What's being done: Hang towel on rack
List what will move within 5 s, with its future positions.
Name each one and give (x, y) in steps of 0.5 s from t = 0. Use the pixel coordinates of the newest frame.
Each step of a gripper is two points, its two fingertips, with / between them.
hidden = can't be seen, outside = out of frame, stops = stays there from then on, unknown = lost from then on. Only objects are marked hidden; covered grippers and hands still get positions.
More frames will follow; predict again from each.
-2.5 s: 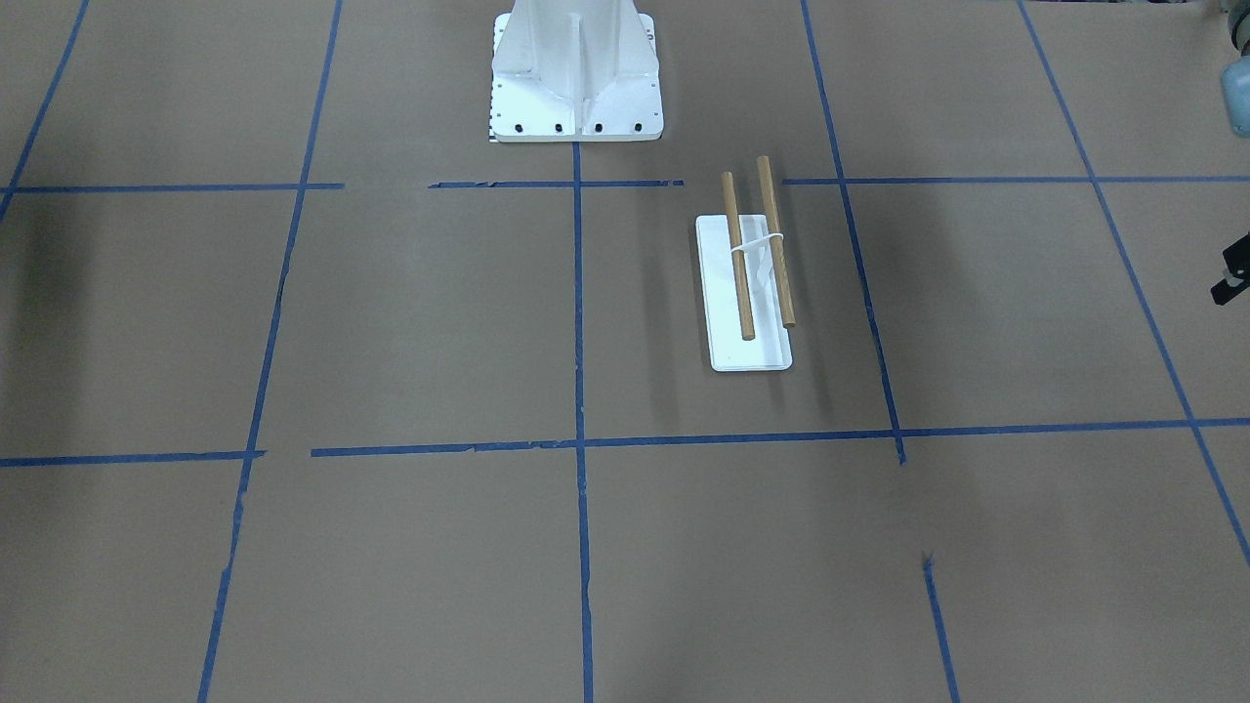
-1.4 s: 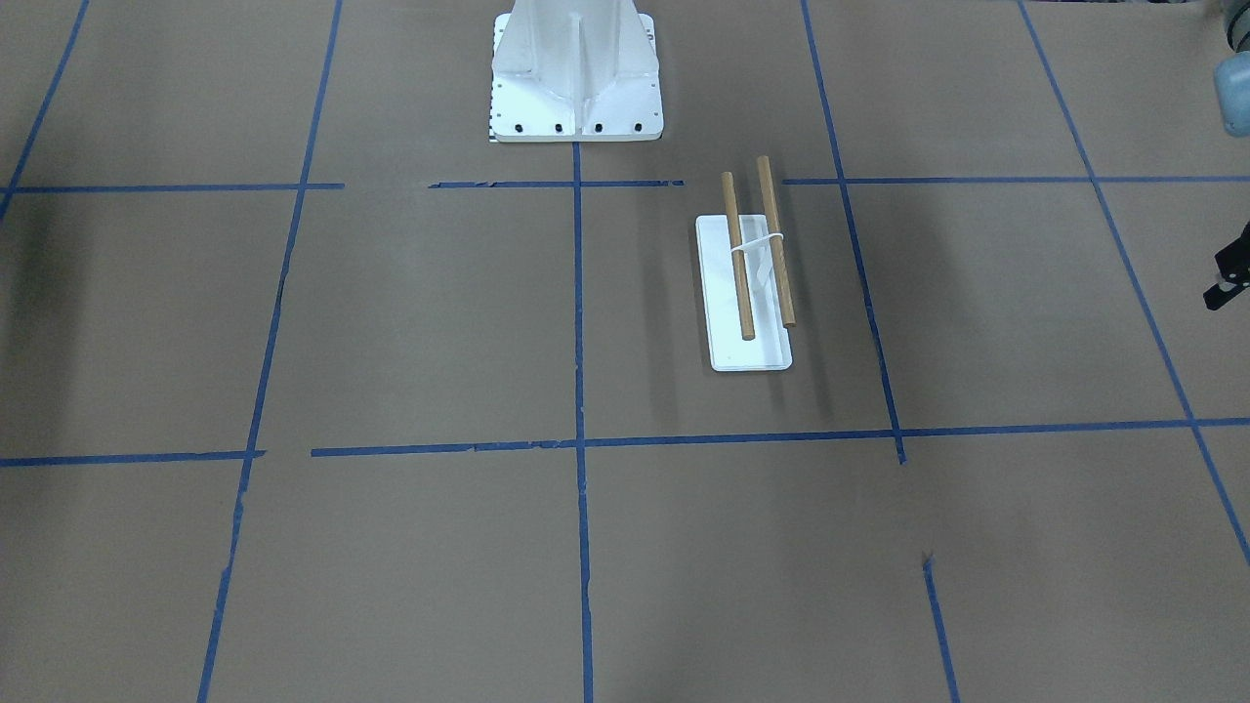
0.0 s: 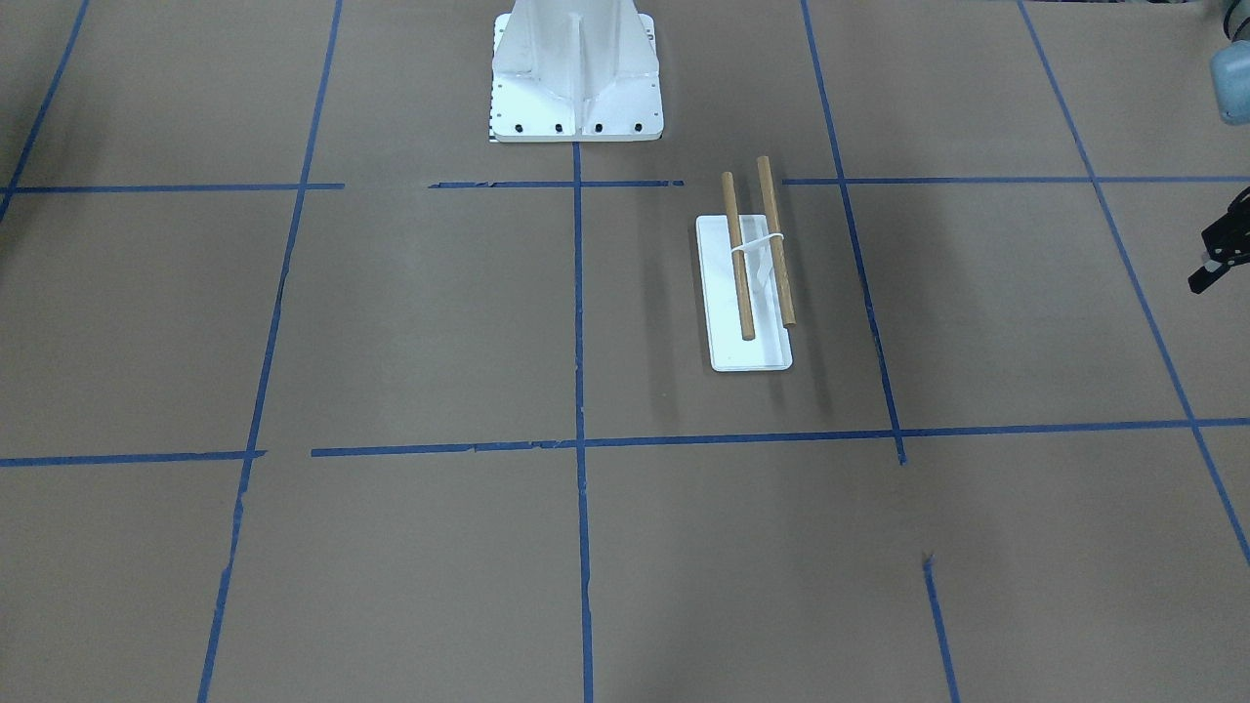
purple towel: hidden hidden hidden hidden hidden (77, 323) (262, 347) (428, 327) (552, 293) stops
robot's left gripper: outside/(1194, 292) outside/(1193, 289) outside/(1193, 284) outside/(1193, 284) outside/(1195, 307) (1207, 365)/(1132, 333) (960, 363)/(899, 343) (750, 306)/(692, 303) (637, 262)/(578, 266) (607, 251)/(549, 258) (598, 254)/(549, 262)
robot's right gripper: outside outside outside outside outside outside (219, 259)/(218, 259) (466, 219)/(465, 219) (566, 188)/(566, 188) (581, 182)/(580, 182) (579, 186)/(578, 186)

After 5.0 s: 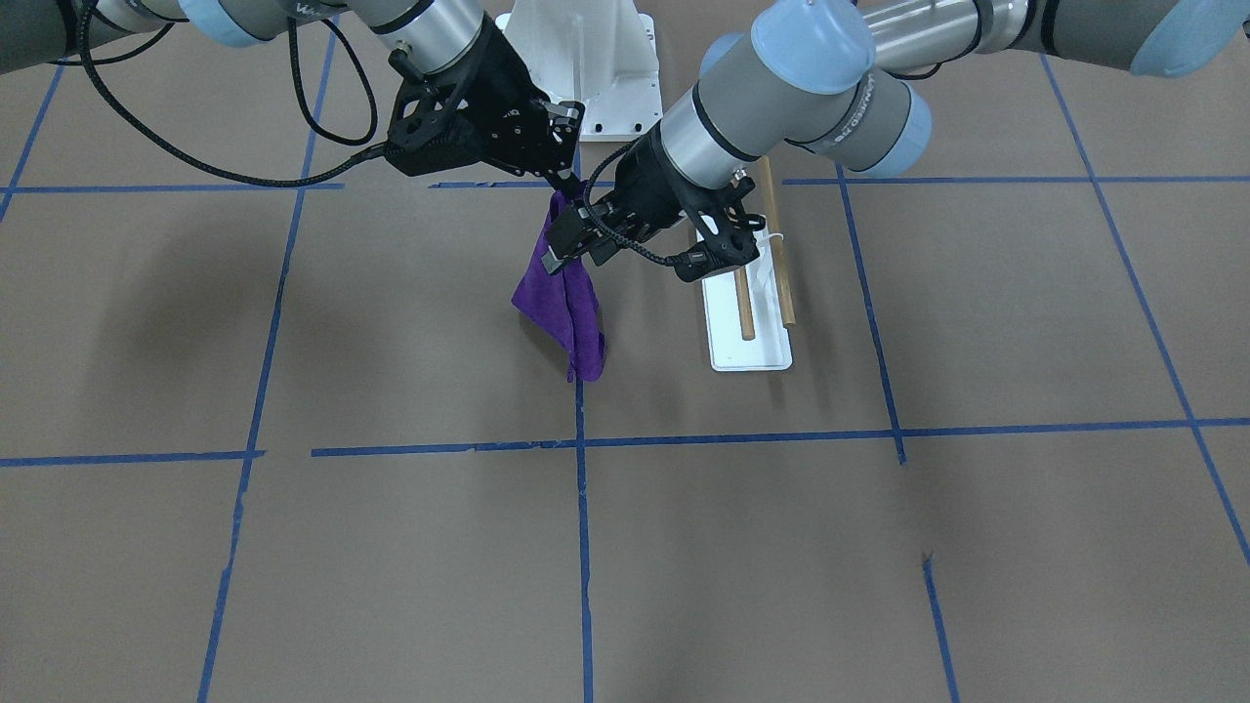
purple towel: (560, 299) (560, 299) (560, 300) (560, 301) (568, 298) (597, 289) (625, 280) (711, 283) (756, 286) stops
robot's left gripper: (596, 254)/(549, 263) (588, 248)/(546, 255) (577, 245)/(547, 250) (560, 246)/(559, 246) (561, 247)/(559, 247) (563, 246)/(561, 247) (633, 212)/(632, 211) (775, 220)/(773, 220) (862, 242)/(861, 242) (884, 261)/(878, 258) (928, 278)/(880, 255)
robot's right gripper: (578, 186)/(577, 186) (577, 195)/(576, 195) (574, 200)/(573, 200) (575, 199)/(567, 200) (586, 170)/(526, 183) (535, 125)/(466, 143) (421, 128)/(353, 146) (349, 152)/(280, 169) (344, 156)/(275, 173) (342, 161)/(273, 178) (305, 178)/(235, 192)

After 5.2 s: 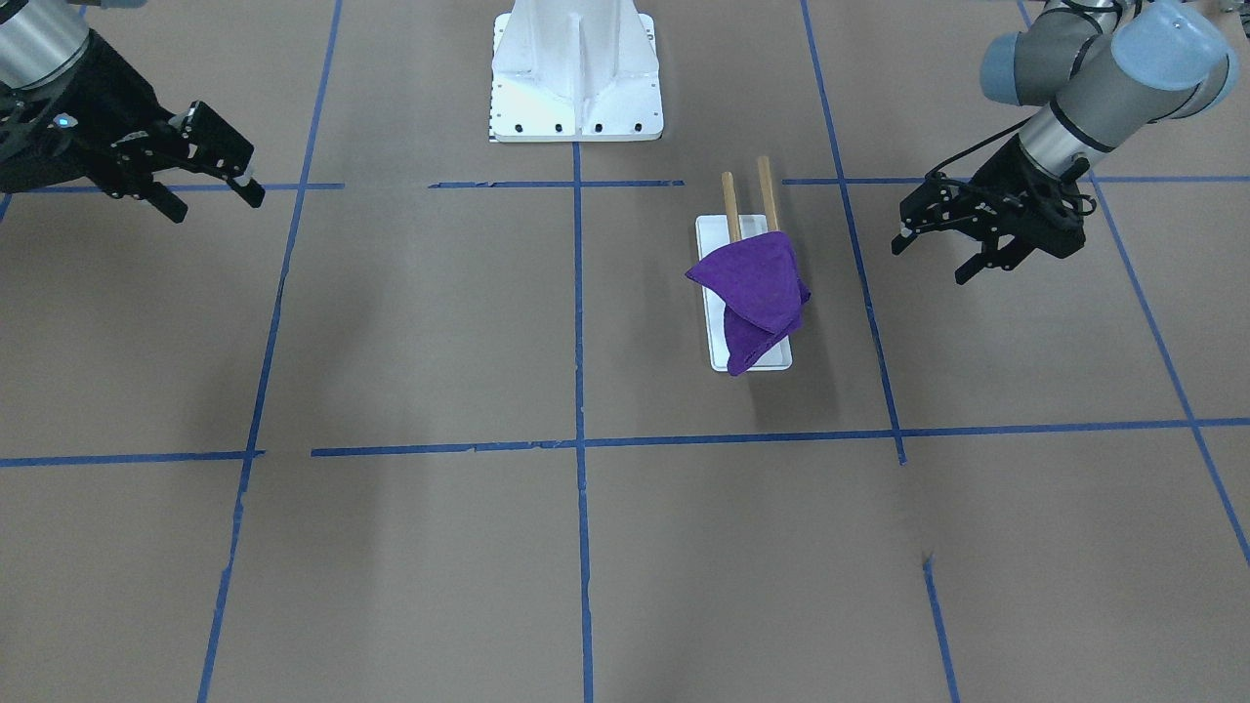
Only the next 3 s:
robot's left gripper: (952, 278)/(893, 250) (1105, 321)/(1034, 290) outside/(1243, 287) outside/(1243, 245) outside outside outside
robot's right gripper: (264, 195)/(191, 209) (64, 261)/outside outside outside outside outside outside

